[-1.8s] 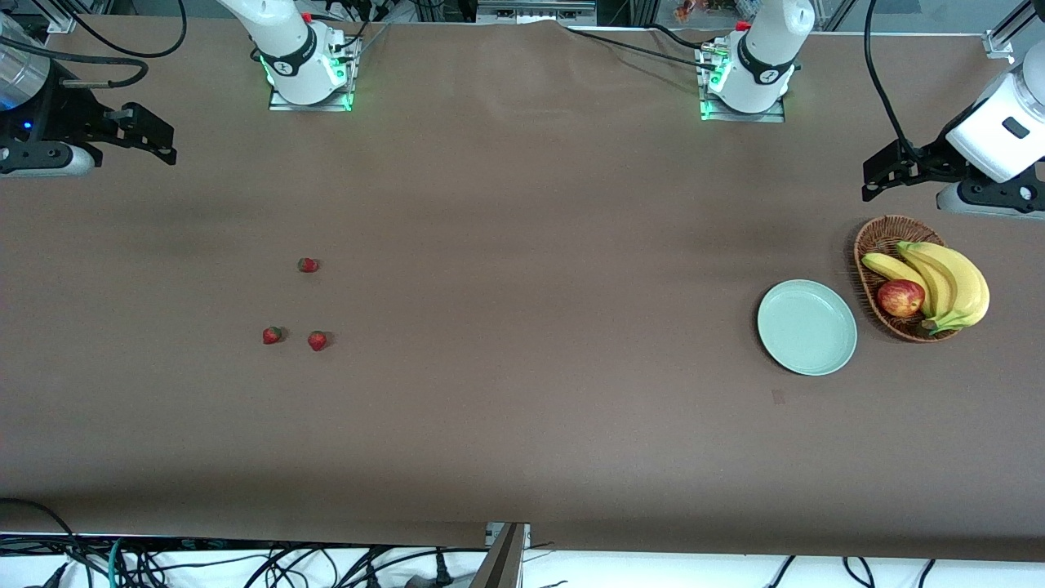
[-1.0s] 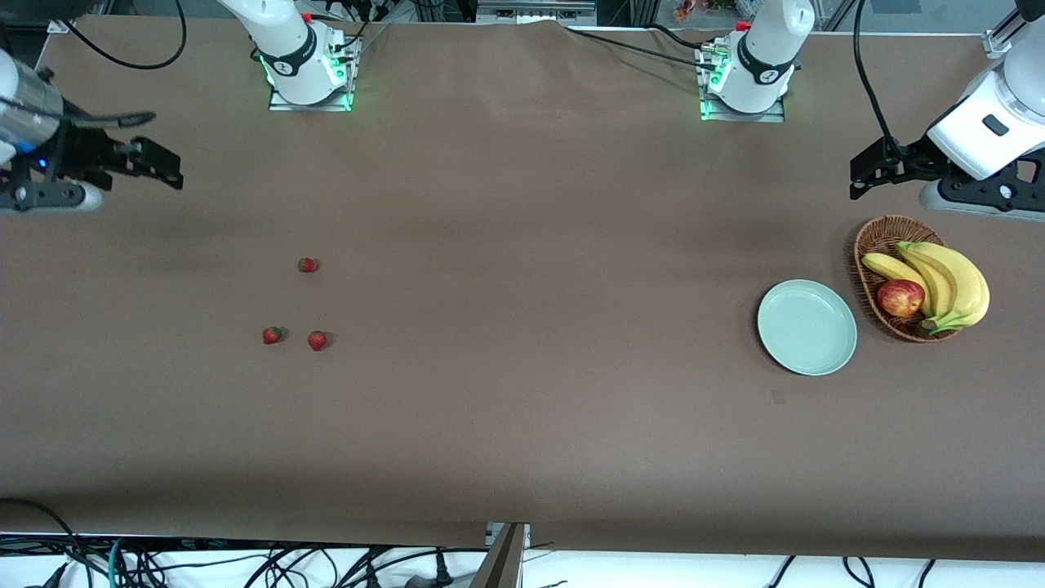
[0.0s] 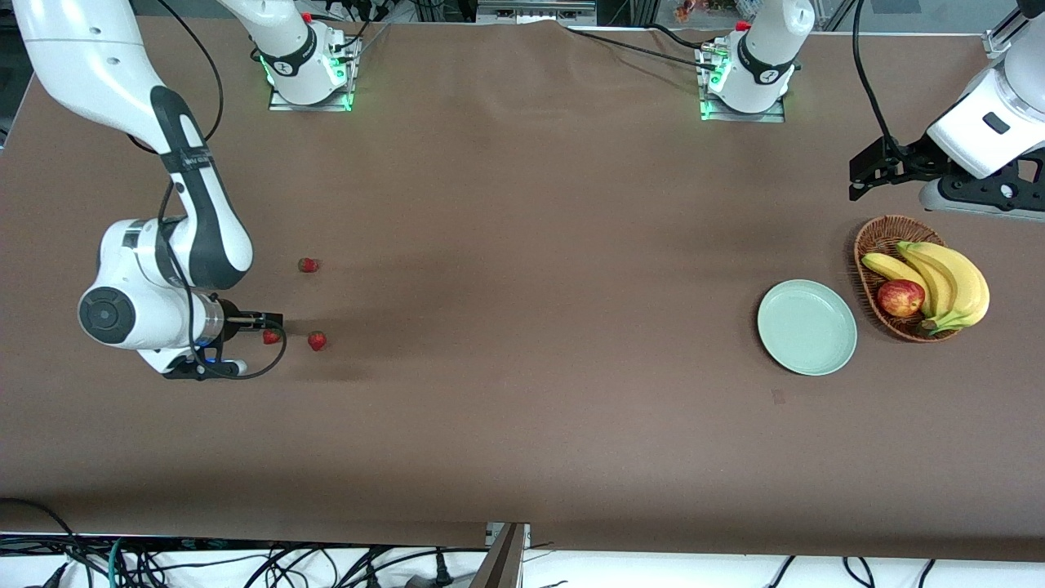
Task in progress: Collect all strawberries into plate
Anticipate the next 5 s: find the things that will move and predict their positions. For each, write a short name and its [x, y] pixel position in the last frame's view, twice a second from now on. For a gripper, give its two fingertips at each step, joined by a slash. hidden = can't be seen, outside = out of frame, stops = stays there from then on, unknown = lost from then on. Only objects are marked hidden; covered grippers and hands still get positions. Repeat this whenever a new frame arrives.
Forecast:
red strawberry: [273, 335] [273, 335] [273, 335] [273, 335] hidden hidden [572, 276] [599, 271] [610, 279] stops
robot's left gripper: [853, 195]/[921, 204] [853, 195]/[921, 204] [853, 195]/[921, 204] [853, 195]/[921, 204] [853, 195]/[921, 204] [853, 195]/[921, 204] [853, 195]/[922, 204] [858, 195]/[926, 203] [829, 209]/[891, 217] [780, 257]/[834, 266] [660, 281]/[706, 282]
robot's right gripper: [230, 324]/[275, 323] [239, 341]/[282, 338] [248, 339]/[283, 337] [260, 337]/[276, 336] [309, 328]/[325, 325] [447, 315]/[462, 316] [552, 288]/[567, 289] [599, 270]/[613, 271] [605, 274]/[622, 274] [551, 300]/[593, 307] [439, 317]/[485, 324]

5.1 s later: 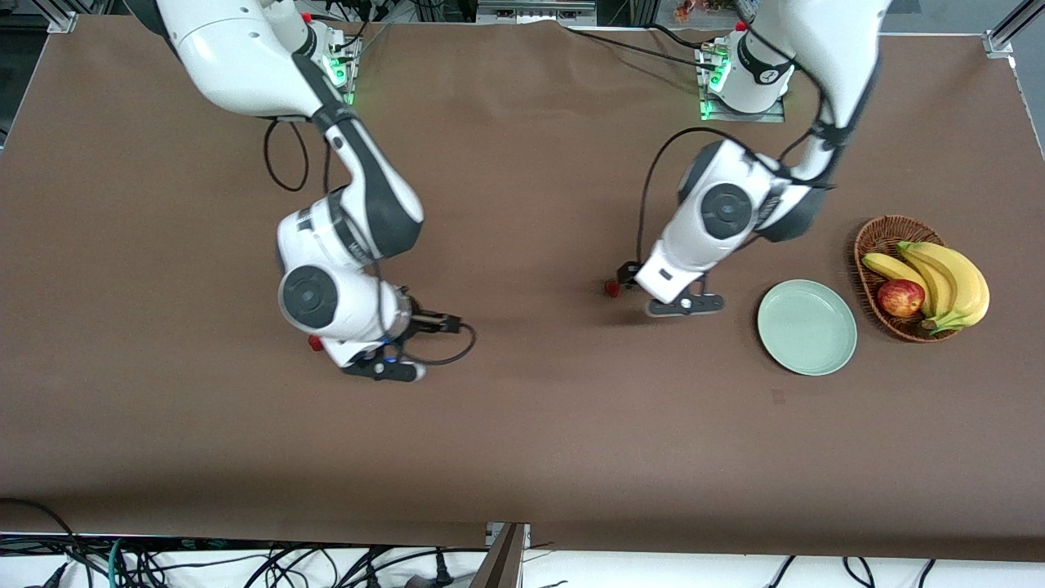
red strawberry: [611, 287] hidden hidden hidden hidden hidden hidden [803, 330] hidden hidden hidden
red strawberry: [318, 340] [318, 340] hidden hidden hidden hidden hidden [569, 294] [608, 288] [617, 296] hidden
robot's left gripper: [632, 283]/[676, 281] [596, 294]/[635, 286] [606, 291]/[620, 288] [681, 281]/[697, 280] [781, 301]/[796, 306] [797, 327]/[809, 336] [794, 317]/[828, 344] [791, 306]/[829, 329] [756, 298]/[797, 312] [747, 298]/[790, 308] [682, 297]/[725, 296]
robot's right gripper: [409, 322]/[455, 327] [296, 334]/[342, 330] [286, 344]/[329, 337] [290, 346]/[330, 340] [307, 343]/[323, 341] [343, 338]/[358, 336] [460, 318]/[475, 320] [567, 292]/[581, 296] [607, 287]/[620, 290] [590, 296]/[623, 303] [486, 311]/[532, 317]

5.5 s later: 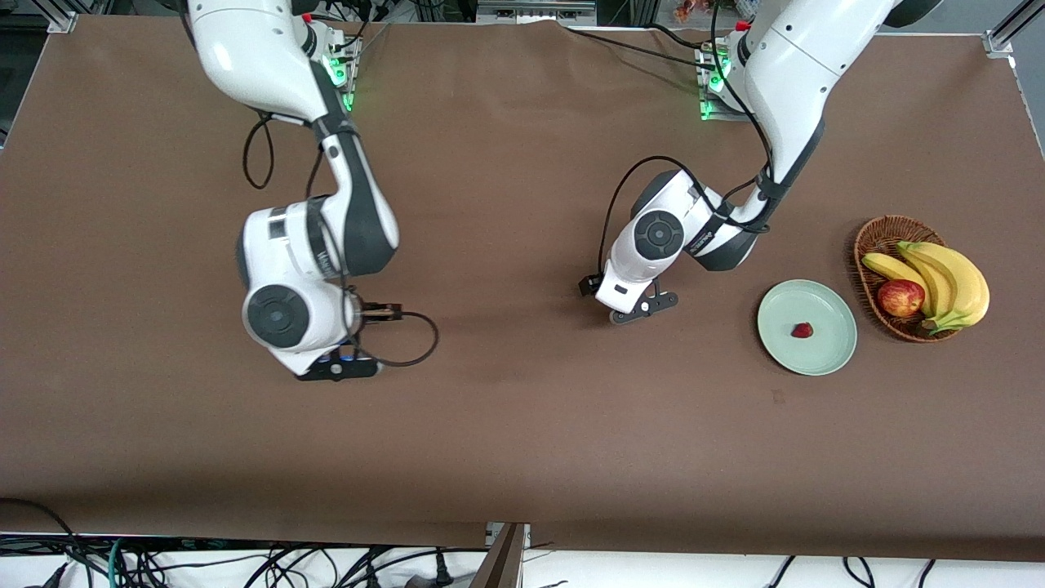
robot's left gripper: [592, 289]/[631, 277] [605, 296]/[634, 286] [623, 300]/[638, 295] [710, 295]/[728, 293] [795, 310]/[812, 315] [785, 310]/[810, 320] [779, 307]/[817, 322] [776, 304]/[814, 320] [763, 304]/[802, 318] [743, 303]/[783, 314] [706, 300]/[748, 307]
robot's right gripper: [336, 316]/[386, 313] [298, 313]/[344, 312] [289, 301]/[332, 299] [281, 284]/[322, 282] [283, 268]/[322, 266] [298, 267]/[313, 266] [320, 286]/[336, 285] [427, 299]/[443, 301] [535, 295]/[549, 300] [586, 286]/[599, 292] [593, 282]/[620, 292]

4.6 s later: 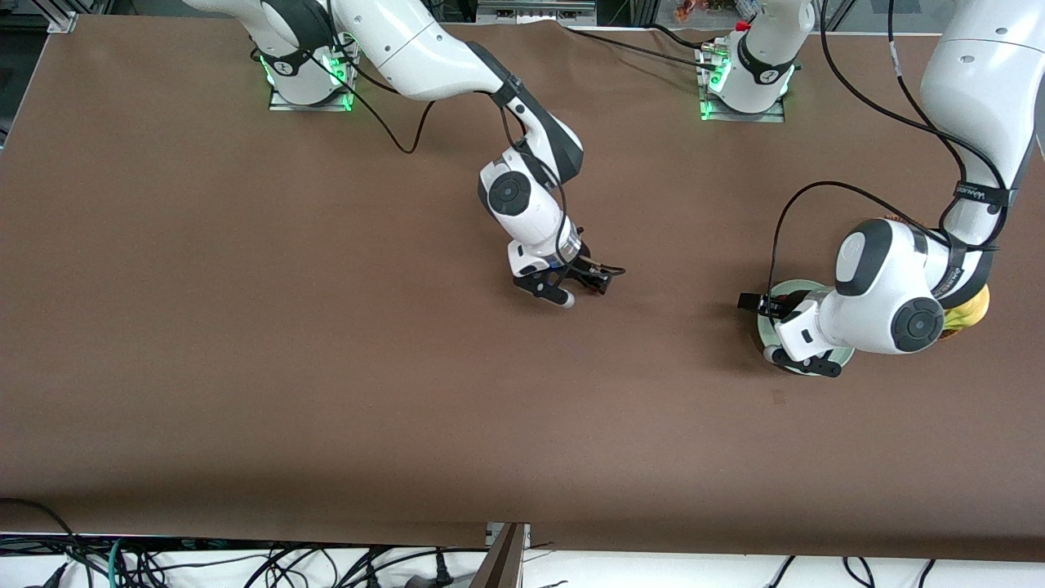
red strawberry: [593, 287] [604, 292] [604, 292] [604, 292] hidden hidden hidden hidden [771, 325] stops
robot's left gripper: [740, 303]/[781, 313] [704, 301]/[747, 307] [671, 308]/[711, 303] [594, 308]/[626, 284] [589, 307]/[616, 284] [597, 302]/[607, 293] [644, 299]/[657, 291] [741, 306]/[756, 306] [770, 313]/[790, 321] [785, 317]/[828, 337] [870, 262]/[930, 285]
robot's right gripper: [590, 285]/[603, 291] [591, 284]/[621, 295] [525, 298]/[567, 311] [407, 307]/[456, 313] [281, 294]/[336, 290] [185, 264]/[245, 260] [134, 226]/[202, 220] [131, 186]/[199, 184] [108, 160]/[180, 158] [114, 162]/[184, 161] [112, 167]/[182, 167]

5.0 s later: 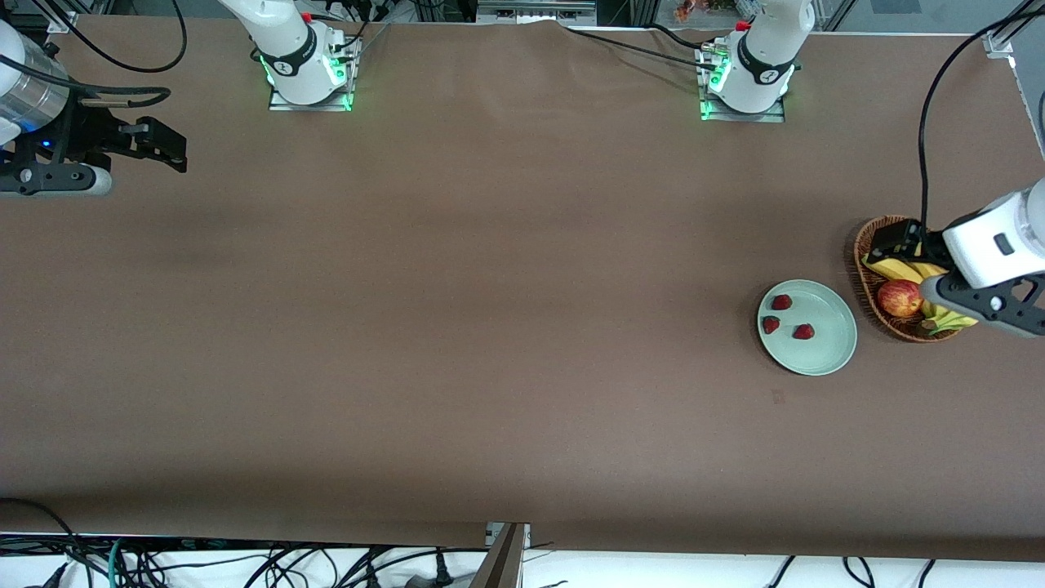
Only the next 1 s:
robot's left gripper: [872, 257]/[932, 281] [870, 241]/[942, 254] [873, 214]/[937, 216]

